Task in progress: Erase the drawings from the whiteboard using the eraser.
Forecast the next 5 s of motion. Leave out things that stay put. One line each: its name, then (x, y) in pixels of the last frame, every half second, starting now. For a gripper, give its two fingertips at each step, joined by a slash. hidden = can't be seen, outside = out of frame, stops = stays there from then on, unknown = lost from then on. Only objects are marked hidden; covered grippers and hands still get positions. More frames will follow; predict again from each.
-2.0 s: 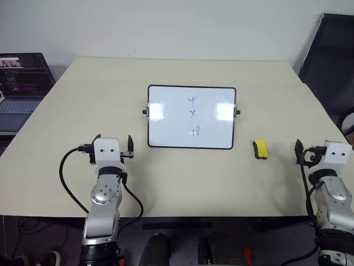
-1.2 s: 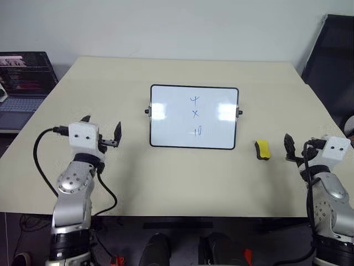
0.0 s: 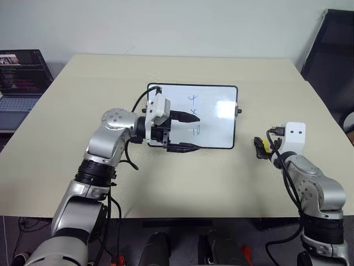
yellow and black eraser: (261, 150) (262, 149) (265, 147) (248, 128) (221, 107) (192, 96) (191, 98) (206, 97) (198, 99) (191, 100) (187, 99)
left gripper: (200, 120)/(202, 147) (202, 125)/(201, 153) (200, 125)/(200, 154) (176, 117)/(186, 139) (160, 112)/(177, 129) (160, 108)/(178, 124) (160, 108)/(178, 124) (161, 109)/(179, 126) (162, 110)/(180, 126) stops
right gripper: (255, 137)/(278, 136) (253, 142)/(269, 139) (257, 141)/(269, 138) (238, 123)/(249, 119) (209, 105)/(220, 100) (182, 97)/(191, 91) (183, 99)/(191, 92) (197, 98)/(205, 91) (190, 100)/(198, 93) (183, 102)/(191, 95) (178, 100)/(187, 94)

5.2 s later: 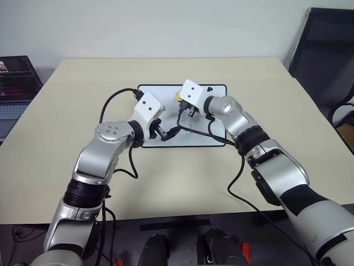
yellow and black eraser: (185, 98) (190, 99) (204, 110) (209, 118) (203, 118) (197, 118) (196, 119) (197, 119) (200, 116) (206, 115) (216, 131)
left gripper: (164, 110)/(181, 127) (163, 110)/(180, 127) (154, 114)/(172, 129) (149, 119)/(167, 133) (149, 120)/(167, 135) (150, 122)/(167, 137) (155, 123)/(171, 138) (158, 122)/(174, 139) (159, 122)/(175, 139) (159, 122)/(175, 139) (154, 126)/(171, 143)
right gripper: (177, 100)/(185, 93) (181, 101)/(190, 94) (194, 111)/(202, 104) (197, 118)/(206, 111) (192, 119)/(201, 112) (188, 120)/(196, 113) (187, 121)/(195, 115) (188, 121)/(196, 115) (192, 118)/(200, 111) (197, 117)/(205, 110) (206, 131)/(215, 125)

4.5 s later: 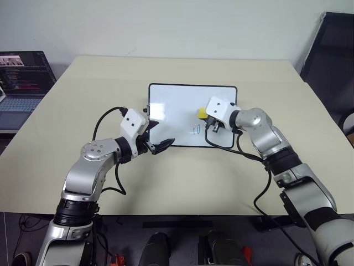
yellow and black eraser: (207, 116) (217, 132) (227, 149) (219, 147) (210, 139) (200, 132) (202, 131) (198, 133) (204, 130) (230, 133) (251, 140)
left gripper: (159, 122)/(175, 139) (154, 127)/(170, 143) (149, 131)/(165, 147) (151, 133)/(166, 150) (154, 135)/(168, 153) (157, 137)/(170, 156) (157, 137)/(170, 156) (157, 137)/(170, 156) (157, 137)/(170, 156) (177, 133)/(187, 156) (201, 131)/(207, 157)
right gripper: (199, 117)/(206, 111) (206, 132)/(215, 126) (213, 147)/(224, 142) (207, 146)/(216, 140) (199, 140)/(208, 134) (192, 134)/(200, 127) (193, 133)/(201, 127) (190, 135)/(198, 128) (195, 132)/(204, 125) (221, 131)/(231, 127) (241, 135)/(253, 132)

